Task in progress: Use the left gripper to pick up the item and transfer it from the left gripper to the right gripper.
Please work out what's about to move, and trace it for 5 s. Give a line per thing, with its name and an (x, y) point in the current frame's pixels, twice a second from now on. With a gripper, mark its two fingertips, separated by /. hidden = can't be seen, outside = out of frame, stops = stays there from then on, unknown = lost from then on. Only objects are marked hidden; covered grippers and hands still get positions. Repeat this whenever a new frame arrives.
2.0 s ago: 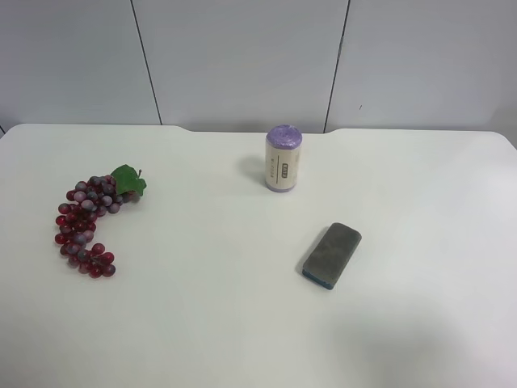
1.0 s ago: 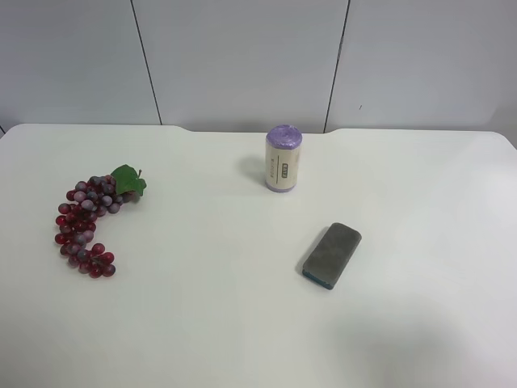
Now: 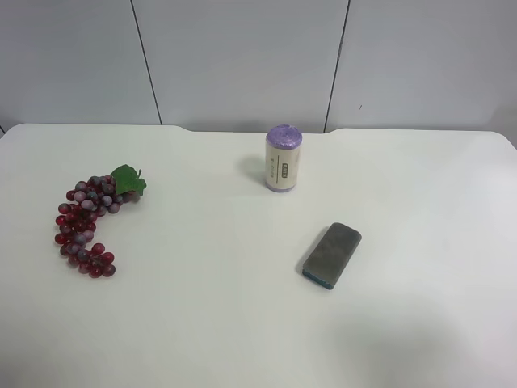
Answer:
bunch of red grapes: (94, 217) (94, 217) (94, 217) (94, 217) (94, 217) (94, 217) (93, 218) (92, 220) (88, 225) (79, 218) (51, 210)
left gripper: outside (19, 225)/(0, 244) (59, 225)/(0, 245) (105, 236)/(29, 251) (118, 240)/(48, 254) (112, 249)/(46, 259) (102, 255)/(53, 262) (88, 258)/(65, 259) (82, 263)/(62, 262) (60, 237)/(42, 240) (36, 196)/(24, 202)

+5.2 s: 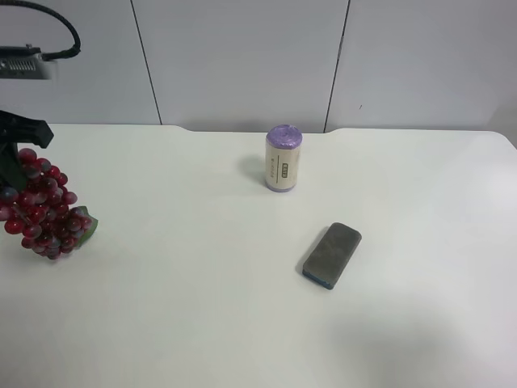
bunch of red grapes: (40, 207) (87, 153) (153, 159) (191, 201) (215, 192) (236, 153) (237, 156) (234, 156) (225, 159) (220, 157) (219, 161)
left gripper: (28, 182)/(19, 190) (70, 134)/(61, 143) (136, 136)/(125, 145) (177, 178)/(166, 191) (202, 167)/(192, 180) (215, 126)/(207, 138) (217, 129)/(210, 141) stops
right gripper: outside outside outside outside (486, 232)/(513, 171) (410, 200)/(470, 135) (298, 217)/(343, 138) (237, 205)/(276, 128) (205, 212)/(244, 135) (199, 209)/(229, 145) (210, 192)/(222, 166)

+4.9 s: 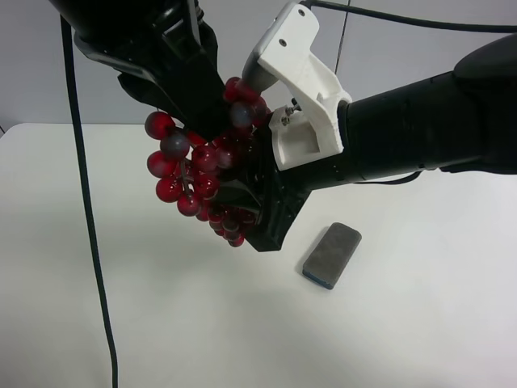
bunch of red grapes: (219, 161) (219, 162) (224, 178) (223, 178) (223, 176) (223, 176) (223, 176) (224, 174) (226, 172) (228, 167) (241, 165)
left gripper: (217, 129)/(210, 141) (222, 124)/(213, 146) (230, 121)/(224, 166) (208, 97)/(198, 137) outside outside outside outside outside outside outside
right gripper: (210, 192)/(223, 164) (208, 192)/(220, 170) (205, 192)/(218, 171) (205, 192)/(218, 171) (205, 192)/(218, 171) (205, 192)/(218, 171) (205, 192)/(218, 171) (206, 189)/(220, 169) (207, 186)/(221, 167) (213, 183)/(226, 166) (235, 199)/(240, 179)

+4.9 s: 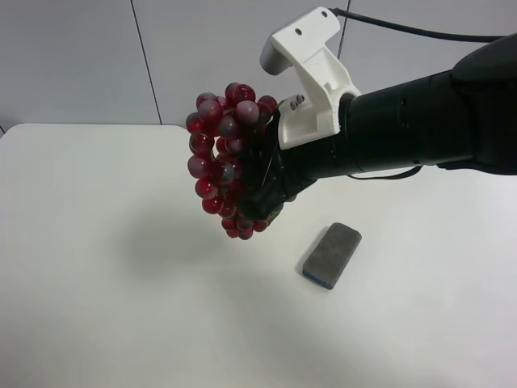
bunch of red grapes: (238, 160) (250, 179) (295, 153) (375, 140) (422, 142) (420, 167) (415, 187) (413, 196) (413, 204) stops
right gripper: (233, 194)/(238, 174) (244, 216)/(250, 196) (279, 167)/(288, 156) (359, 149)/(375, 144) (408, 149)/(427, 147) (410, 172)/(428, 171) (407, 191)/(425, 190) (403, 197)/(422, 196) (393, 200)/(425, 200) (383, 185)/(438, 190) (409, 155)/(466, 162)

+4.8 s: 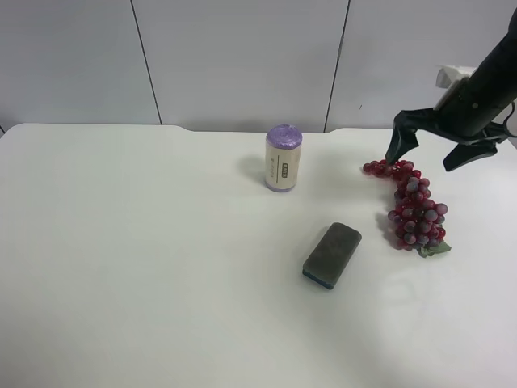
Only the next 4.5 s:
right gripper: (389, 164)/(447, 171) (441, 141)/(496, 149) outside outside outside outside outside outside outside outside

